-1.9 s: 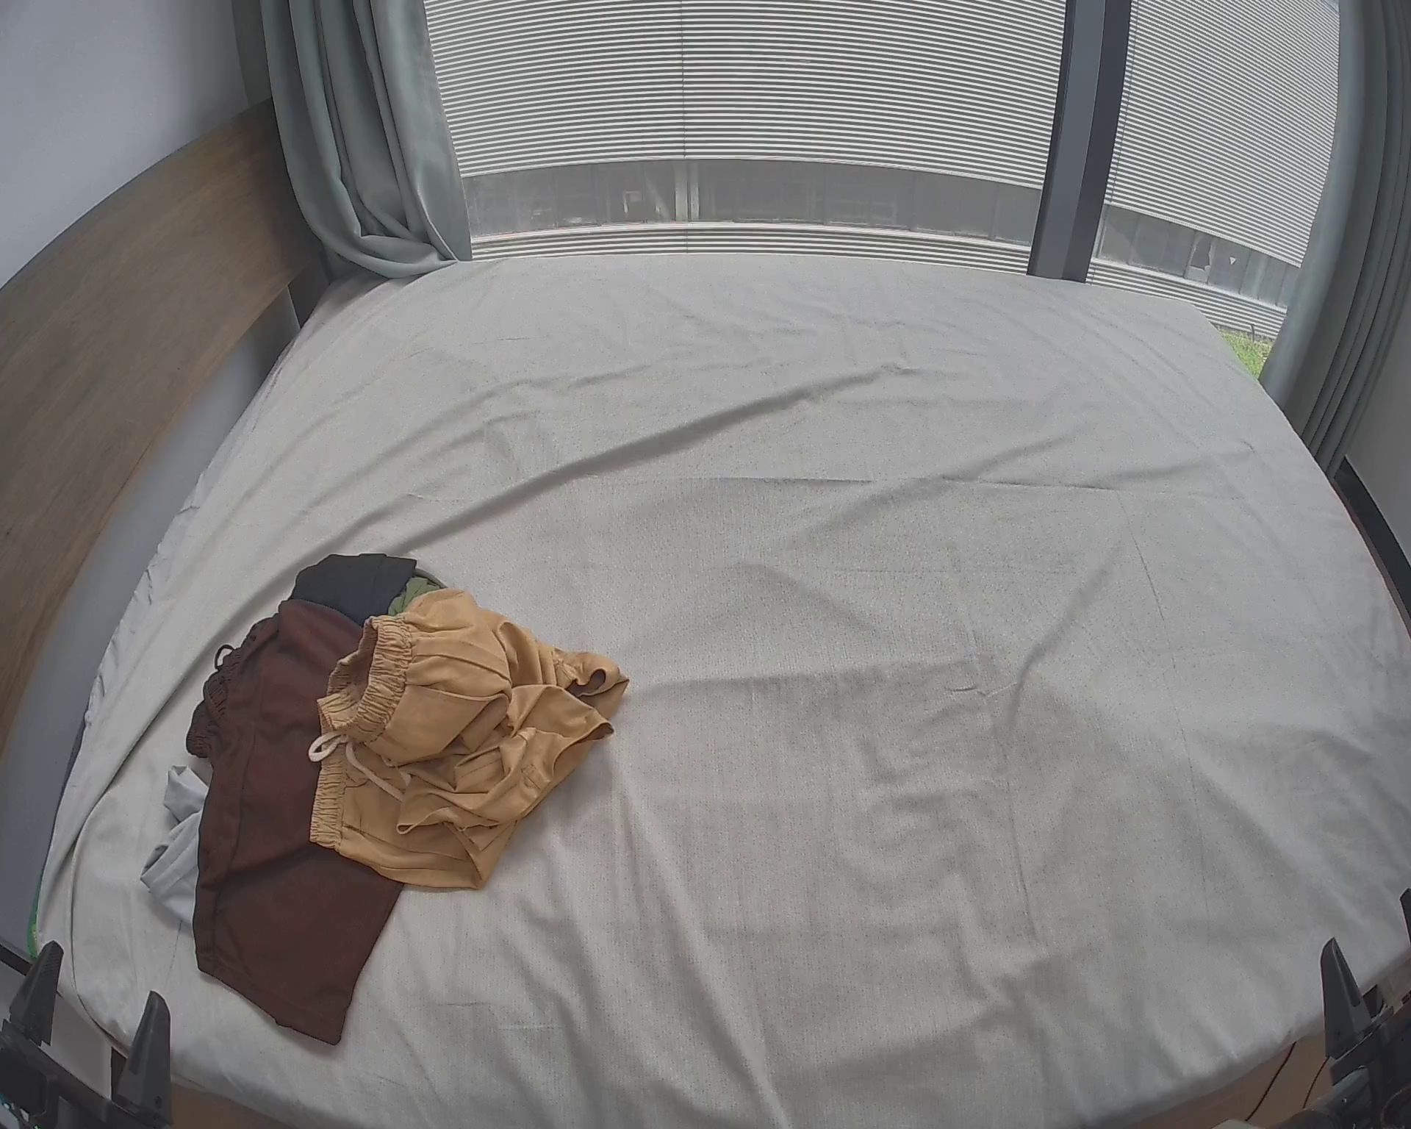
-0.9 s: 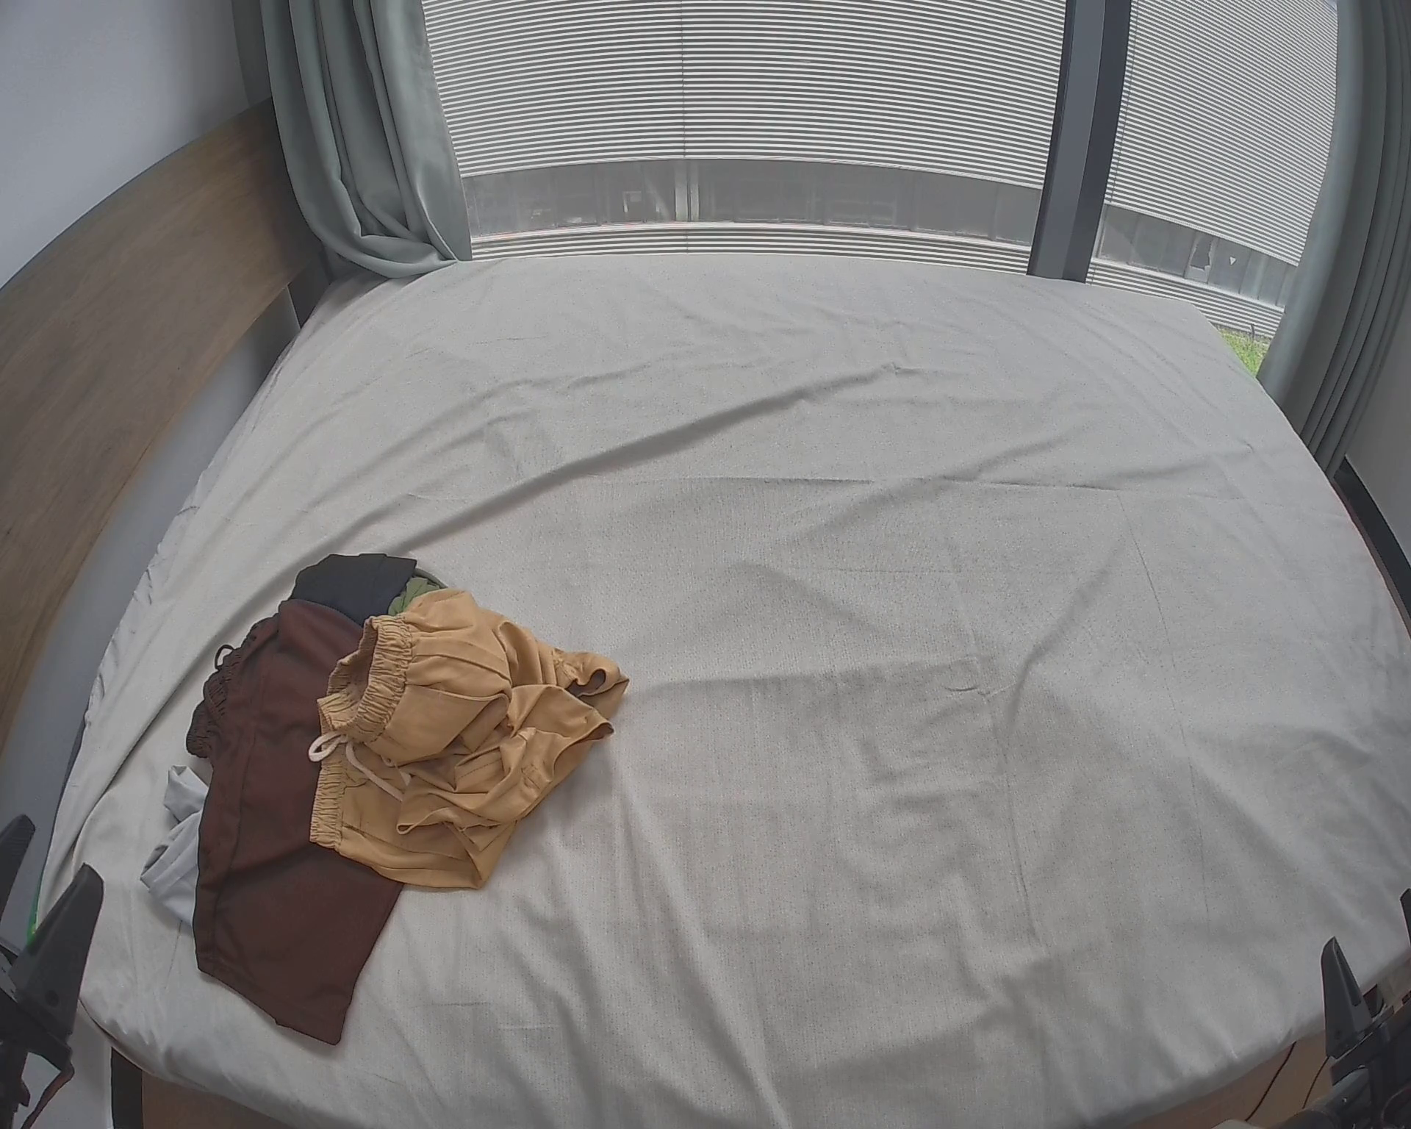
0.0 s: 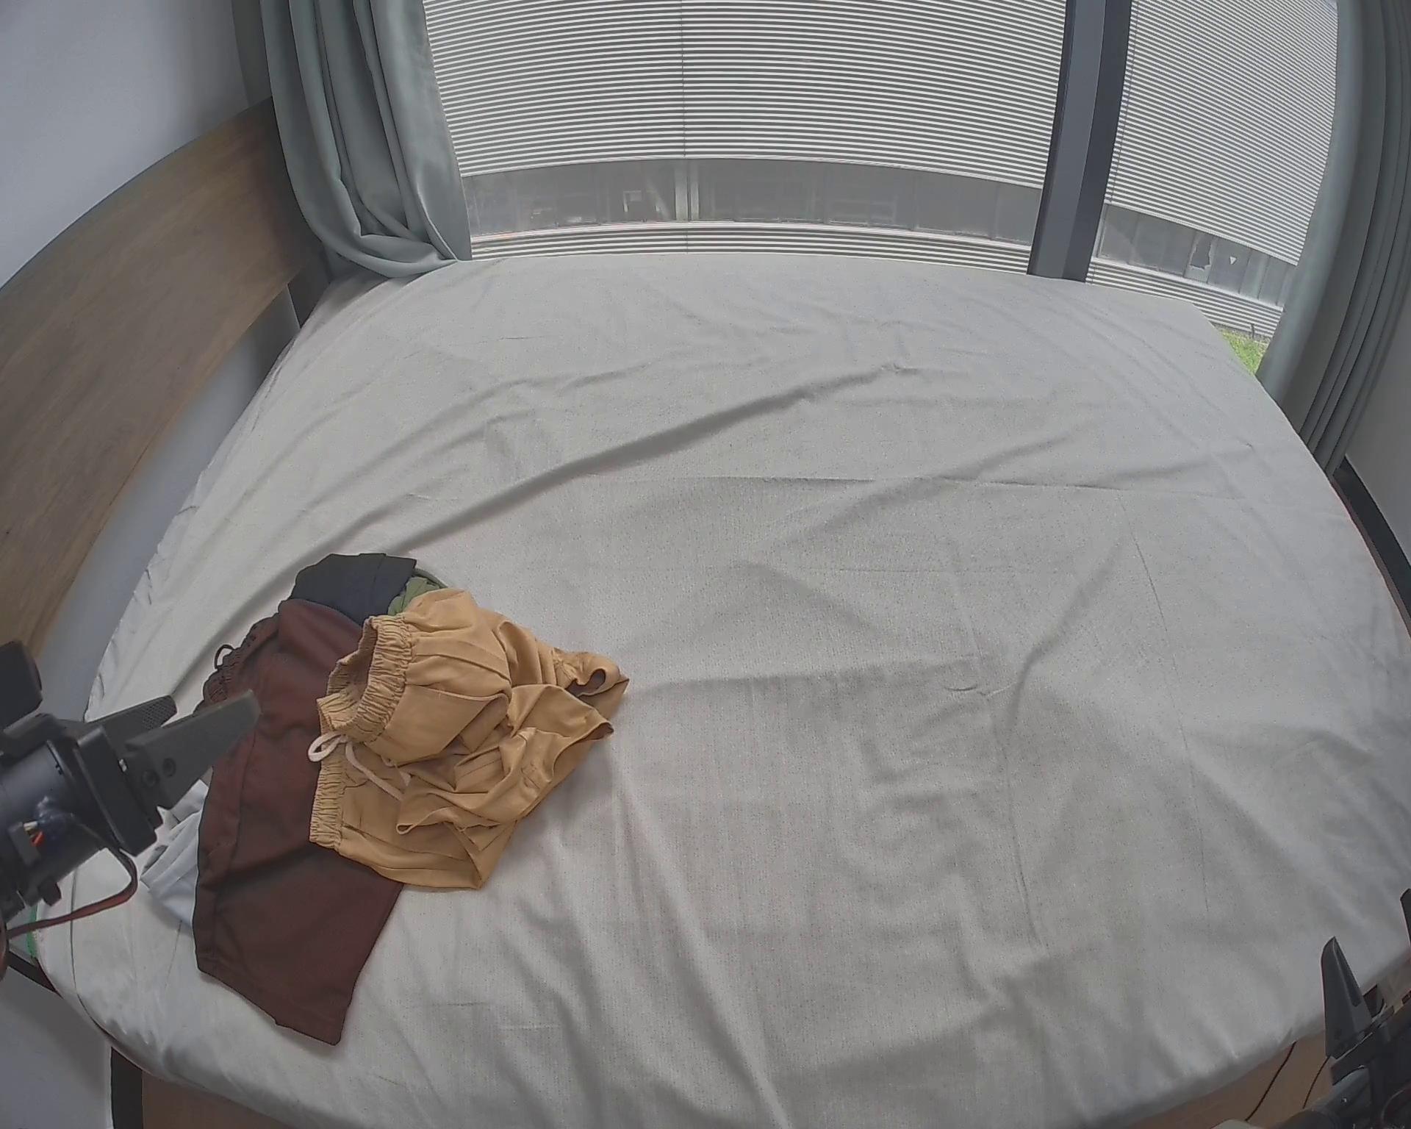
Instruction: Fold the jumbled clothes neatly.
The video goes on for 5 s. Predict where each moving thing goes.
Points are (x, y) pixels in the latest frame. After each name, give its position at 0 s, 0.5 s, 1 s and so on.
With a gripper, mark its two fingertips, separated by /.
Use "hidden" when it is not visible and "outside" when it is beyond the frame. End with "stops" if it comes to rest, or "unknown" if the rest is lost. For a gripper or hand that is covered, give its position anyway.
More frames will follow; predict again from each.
robot's left gripper: (175, 695)/(249, 693) (206, 655)/(277, 634) (251, 639)/(321, 614) (300, 636)/(371, 616) (343, 641)/(416, 624) (377, 650)/(450, 634) (393, 662)/(466, 649) (424, 667)/(440, 664) (429, 667)/(433, 666) (426, 651)/(430, 650) (448, 643)/(452, 642)

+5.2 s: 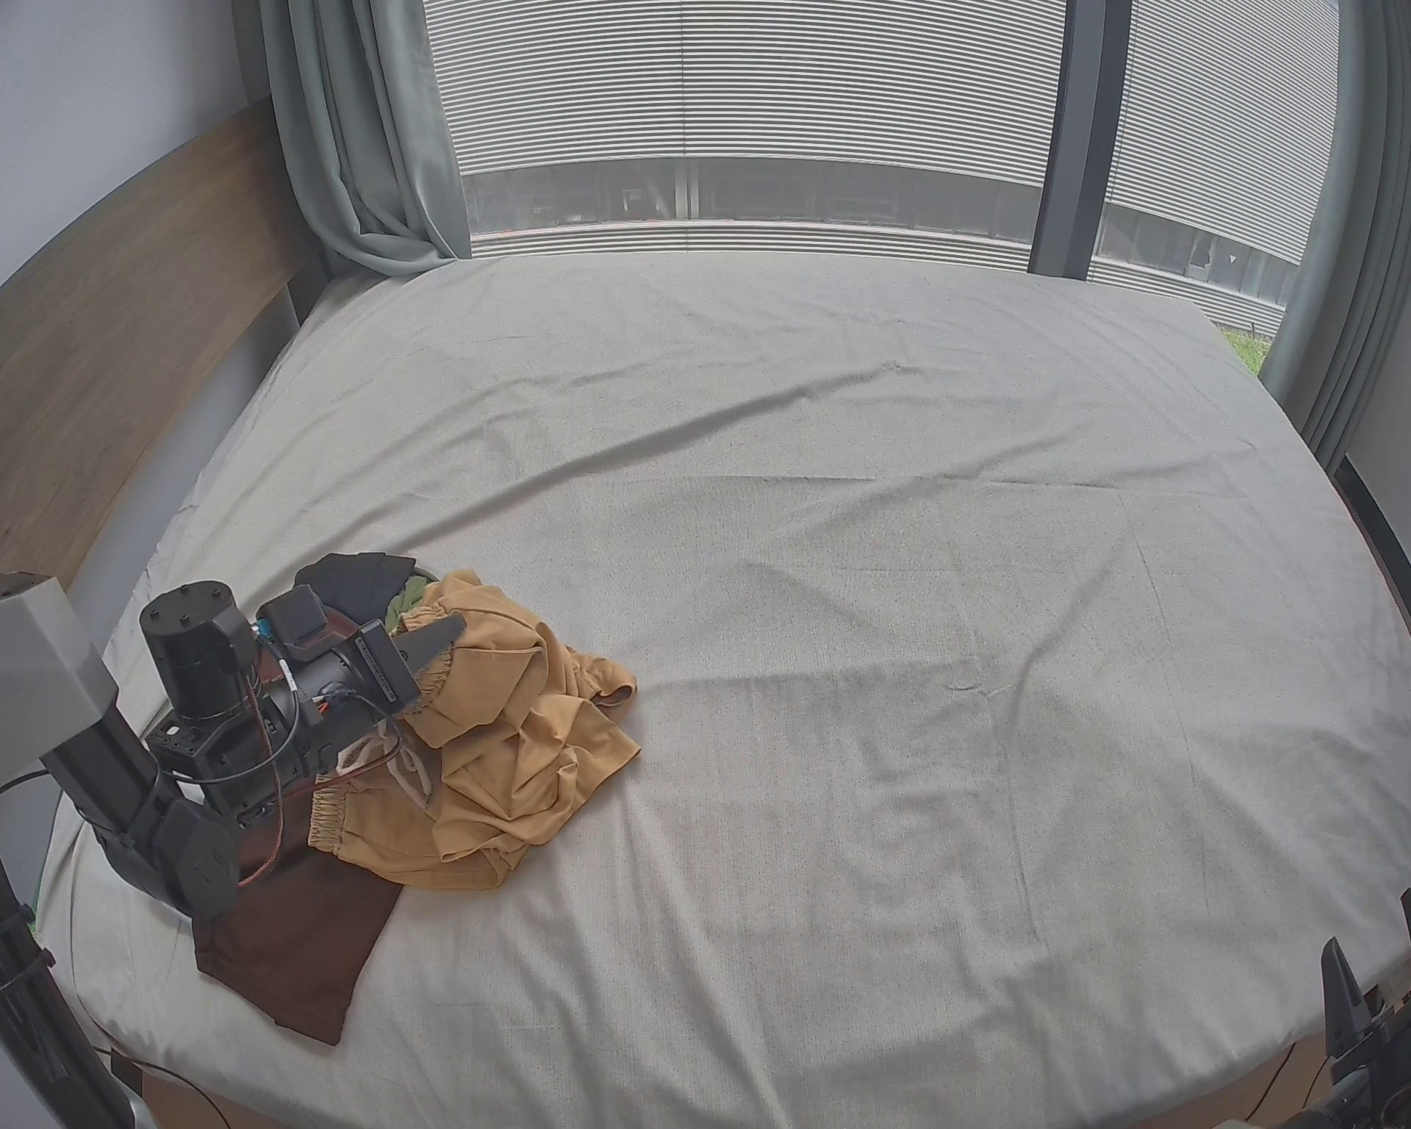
tan drawstring shorts: (472, 739) (481, 740) (502, 739) (548, 734) (606, 725) (686, 723) (789, 748) (847, 781) (974, 794) (937, 800) (853, 811)
robot's left gripper: (460, 622)/(463, 620) (489, 642)/(492, 640) (536, 624)/(540, 620) (570, 585)/(573, 580) (665, 551)/(668, 545) (757, 496)/(759, 488) (894, 514)/(897, 505) (1032, 543)/(1037, 534) (1172, 474)/(1177, 463) (1033, 513)/(1038, 503) (830, 597)/(834, 590)

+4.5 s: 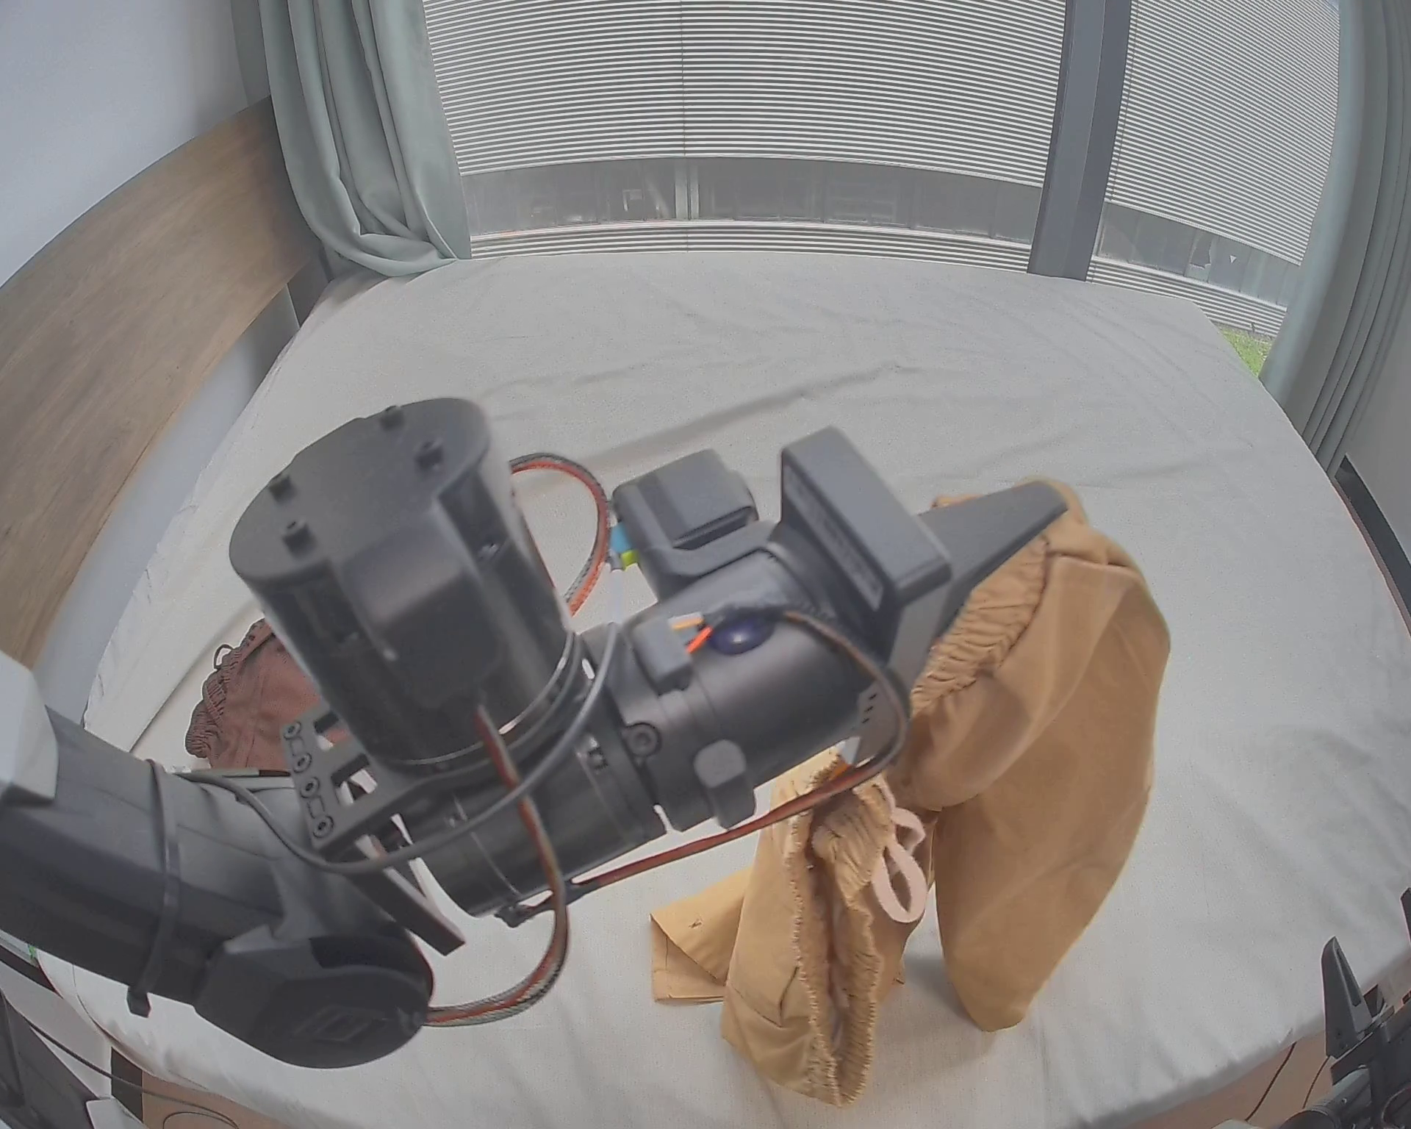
tan drawstring shorts: (937, 800) (853, 811) (769, 822) (745, 838) (721, 859) (713, 863) stops
robot's left gripper: (1033, 513)/(1038, 503) (830, 597)/(834, 590) (657, 632)/(661, 628) (548, 677)/(551, 676) (479, 710)/(482, 709) (469, 722)/(472, 722) (454, 729)/(457, 729) stops
robot's right gripper: (1337, 934)/(1409, 889) (1337, 934)/(1409, 889) (1337, 934)/(1409, 889) (1337, 934)/(1409, 889) (1337, 934)/(1409, 889) (1336, 935)/(1409, 889) (1336, 935)/(1408, 889) outside (1391, 655)/(1401, 651) (1244, 534)/(1277, 555) (1140, 599)/(1195, 614)

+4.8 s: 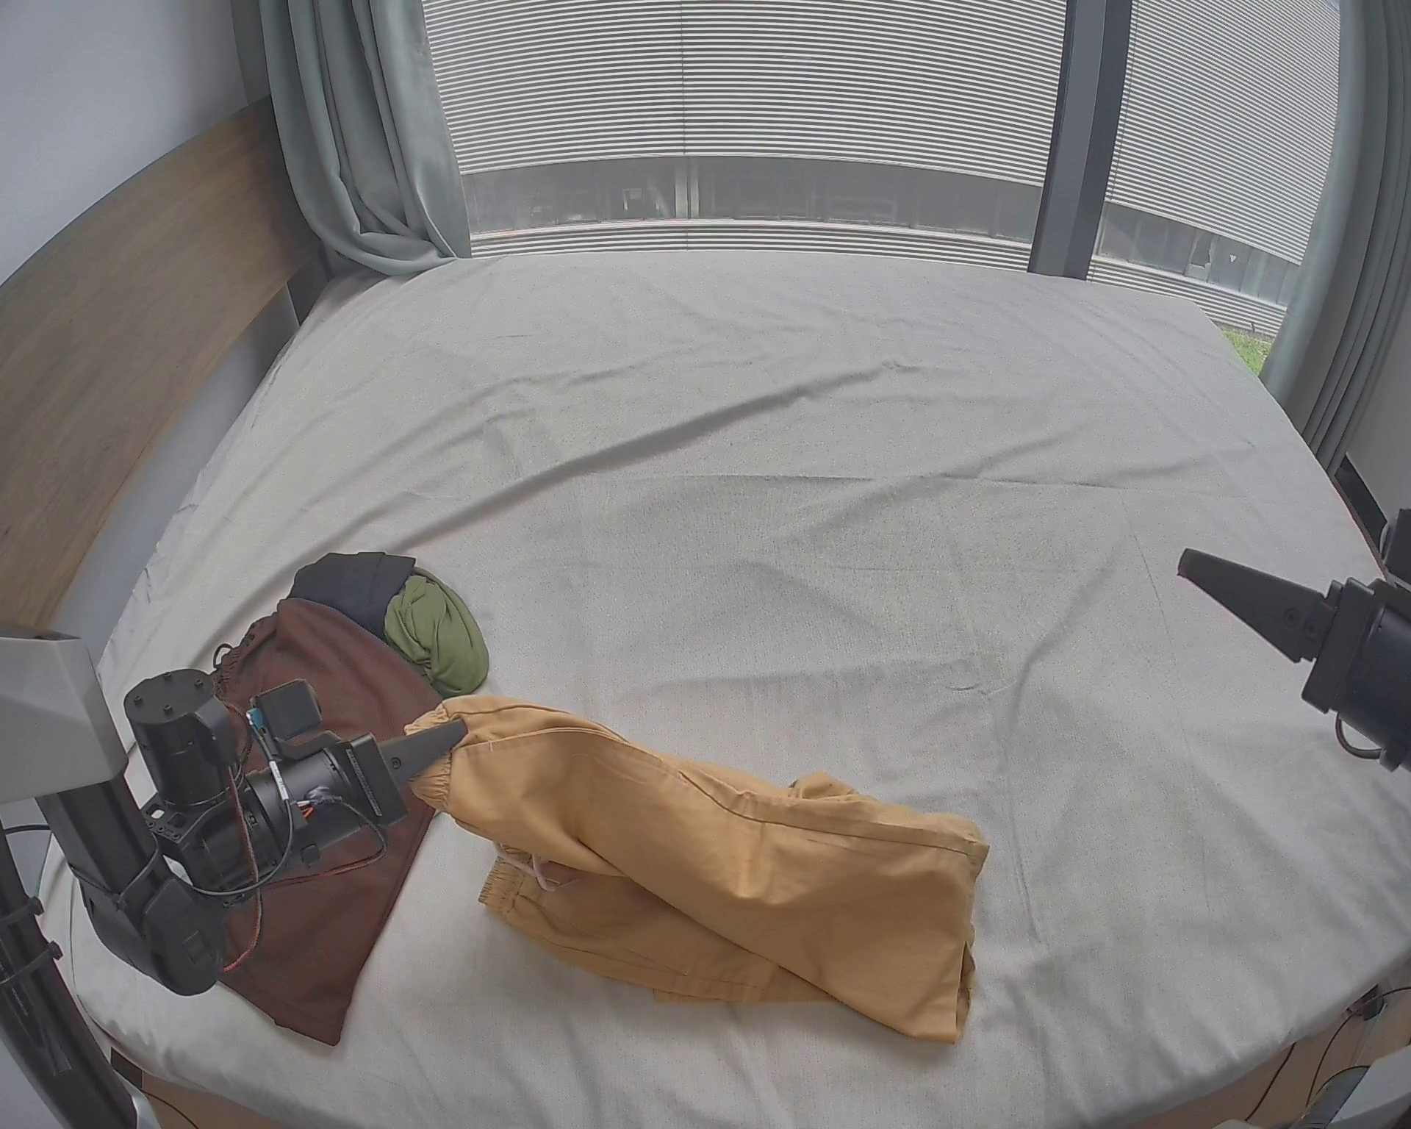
robot's right gripper: (1182, 552)/(1228, 574) (1084, 659)/(1149, 666) (1030, 724)/(1100, 731) (1004, 755)/(1074, 762) (976, 788)/(1040, 802) (950, 820)/(1013, 834) (928, 852)/(987, 872) (899, 859)/(951, 887) (923, 863)/(961, 887) (957, 829)/(987, 857) (928, 809)/(961, 838)

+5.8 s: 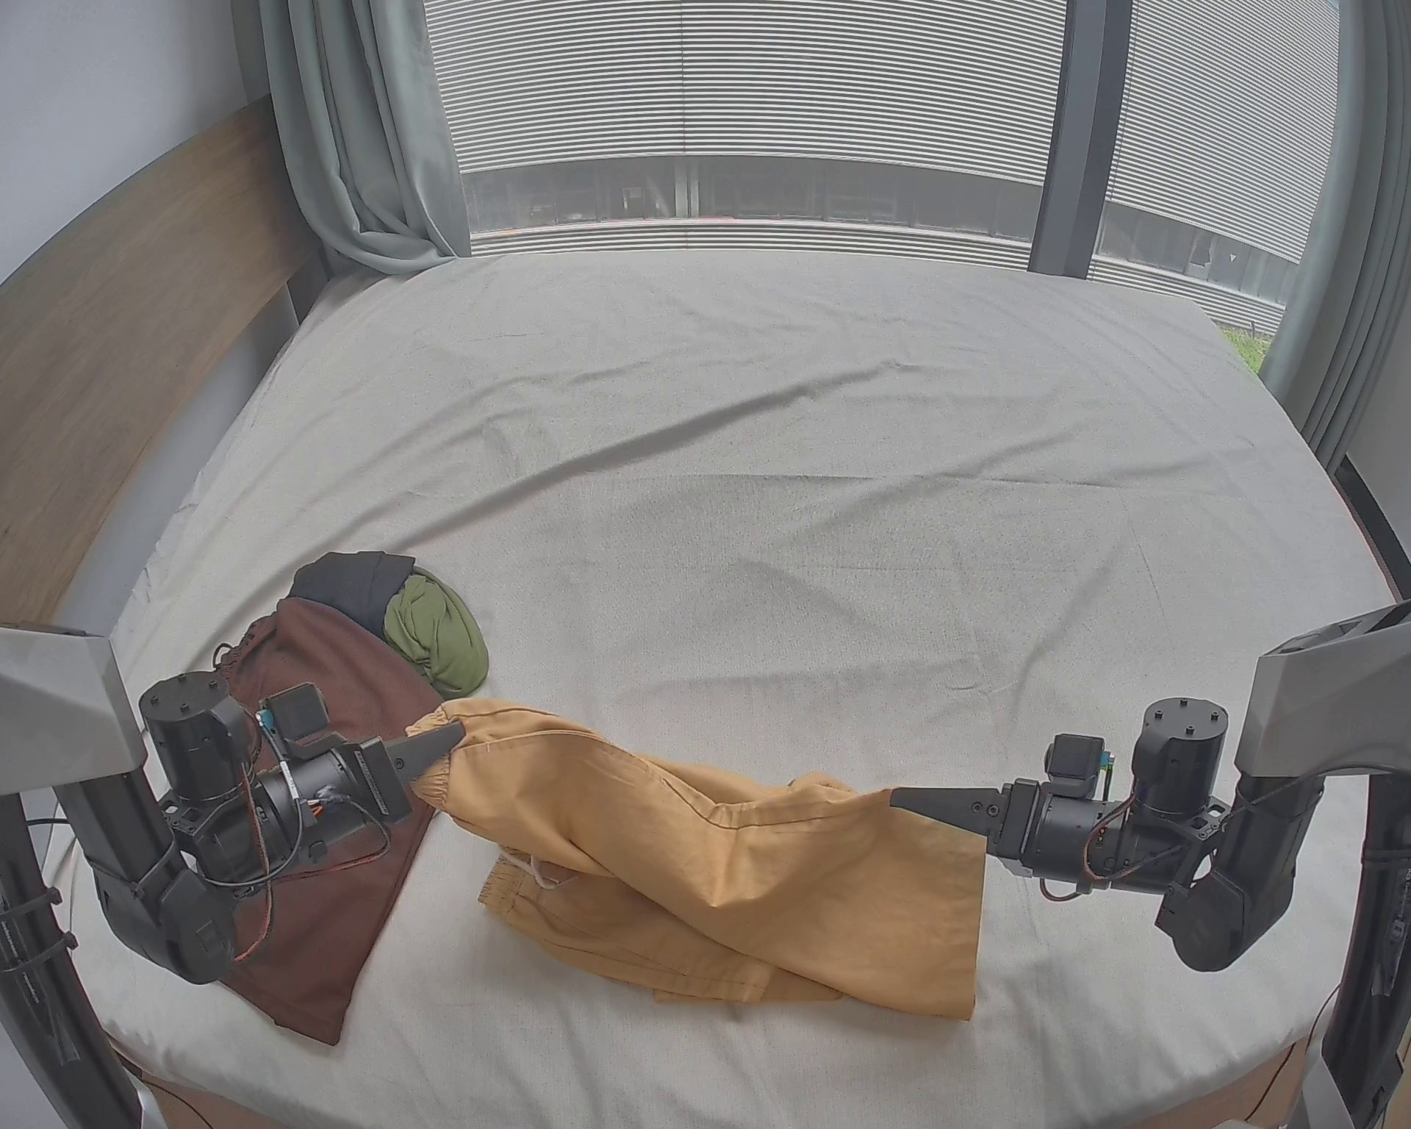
tan drawstring shorts: (714, 862) (712, 860) (717, 847) (728, 817) (729, 797) (726, 773) (732, 755) (737, 739) (741, 731) stops
robot's left gripper: (455, 727)/(459, 727) (457, 726)/(460, 726) (456, 700)/(460, 700) (447, 643)/(450, 643) (439, 621)/(442, 621) (423, 592)/(426, 592) (420, 585)/(423, 585) (408, 579)/(411, 579) stops
robot's right gripper: (896, 789)/(930, 815) (914, 797)/(915, 798) (936, 769)/(937, 769) (978, 704)/(979, 705) (996, 675)/(997, 676) (1033, 619)/(1033, 620) (1060, 585)/(1060, 586) (1080, 555)/(1080, 557) (1097, 539)/(1097, 541) (1106, 532)/(1106, 533) (1095, 513)/(1095, 515)

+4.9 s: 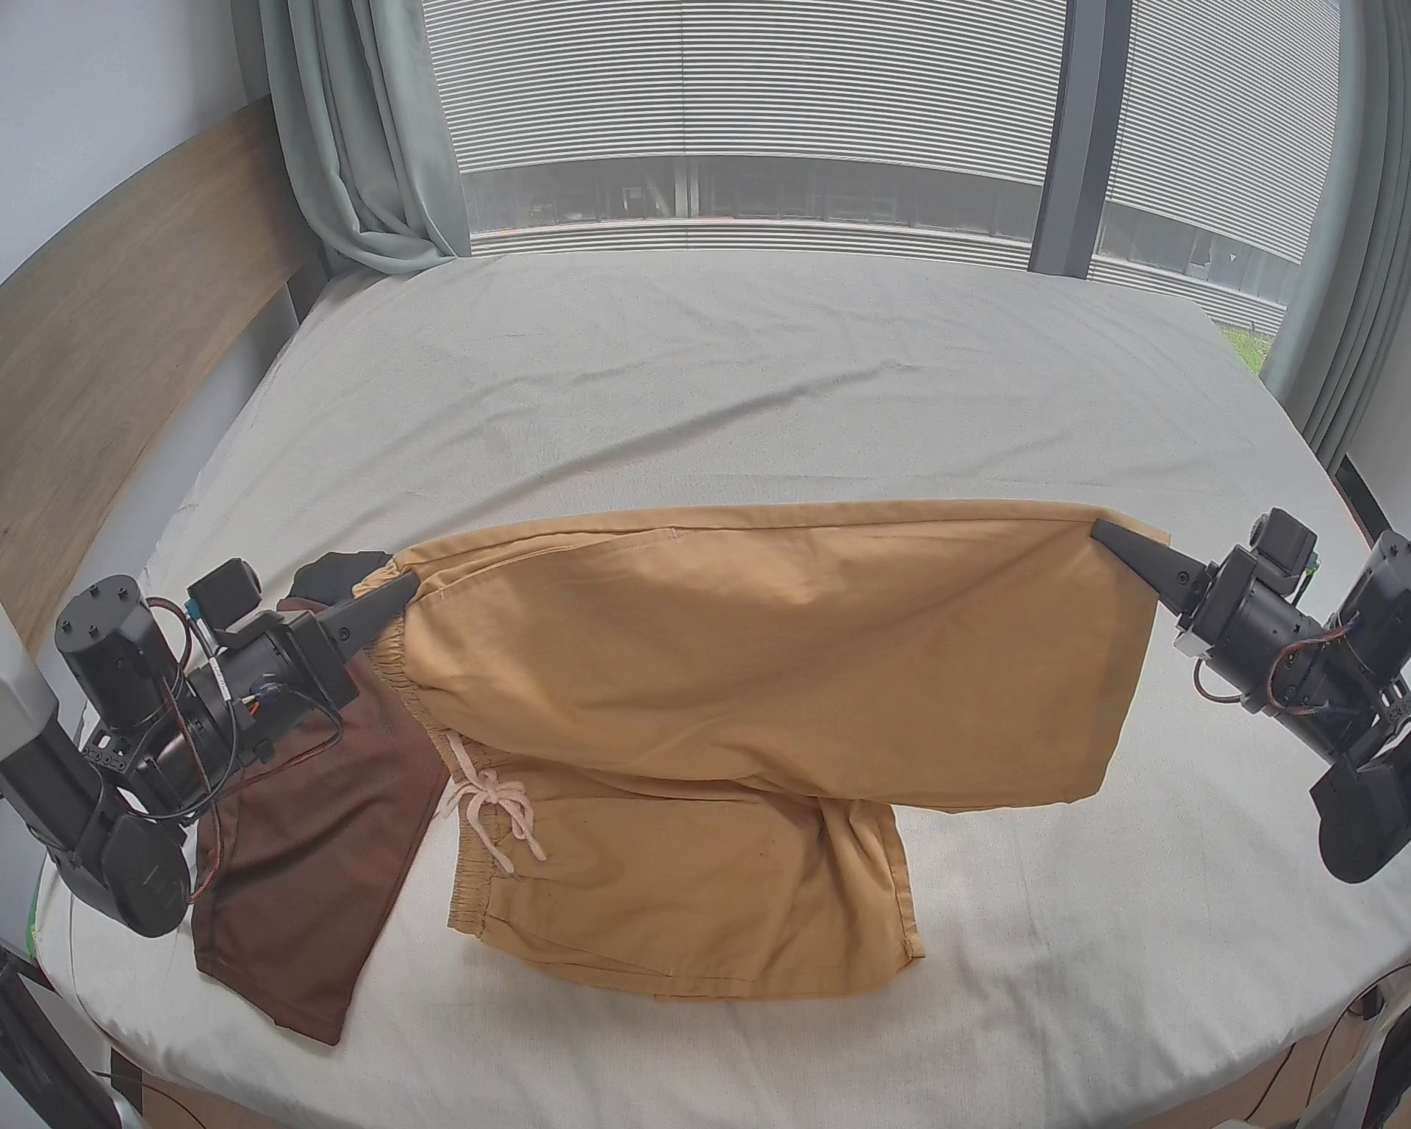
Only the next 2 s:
tan drawstring shorts: (741, 725) (730, 717) (721, 728) (718, 736) (715, 740)
robot's left gripper: (406, 578)/(409, 578) (412, 558)/(415, 557) (435, 562)/(439, 561) (453, 560)/(456, 559) (464, 558)/(467, 556)
robot's right gripper: (1101, 519)/(1101, 520) (1068, 506)/(1069, 507) (1033, 522)/(1034, 524) (1007, 523)/(1008, 525) (982, 532)/(983, 533)

